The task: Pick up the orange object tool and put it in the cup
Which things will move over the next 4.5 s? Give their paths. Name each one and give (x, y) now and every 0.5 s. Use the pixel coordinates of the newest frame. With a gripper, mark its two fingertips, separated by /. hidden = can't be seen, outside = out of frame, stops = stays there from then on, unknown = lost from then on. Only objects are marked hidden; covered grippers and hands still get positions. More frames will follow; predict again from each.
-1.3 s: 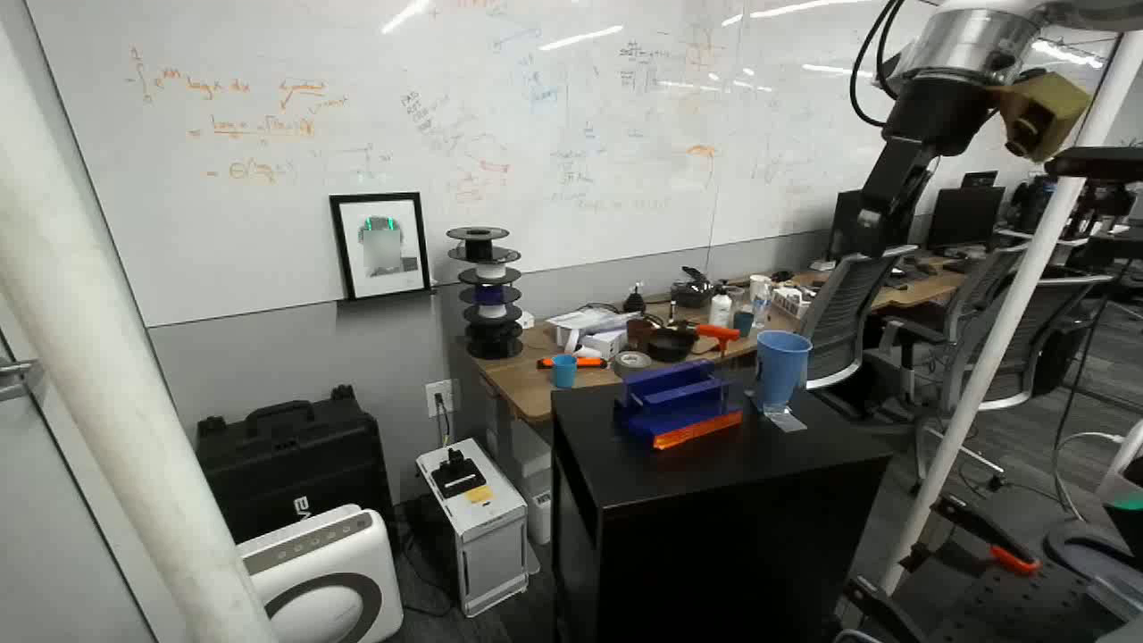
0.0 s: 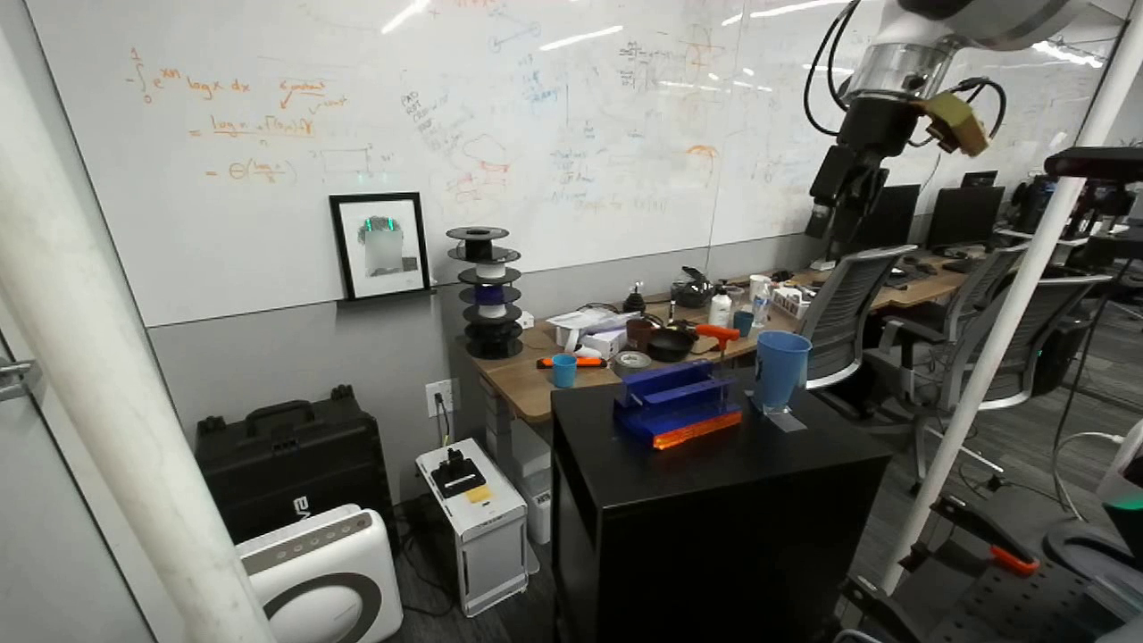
orange T-handle hex key: (720, 347) (720, 347) (720, 347) (721, 346) (721, 344) (721, 333) (730, 285) (781, 272) (791, 299) (775, 339)
gripper: (840, 243)/(815, 240) (777, 286)/(749, 289) (737, 320)/(711, 327) (751, 325)/(731, 332) (720, 331)/(711, 335) (712, 325)/(707, 327) (716, 265)/(711, 266) (777, 244)/(771, 246) (791, 270)/(785, 273) (778, 290)/(765, 293)

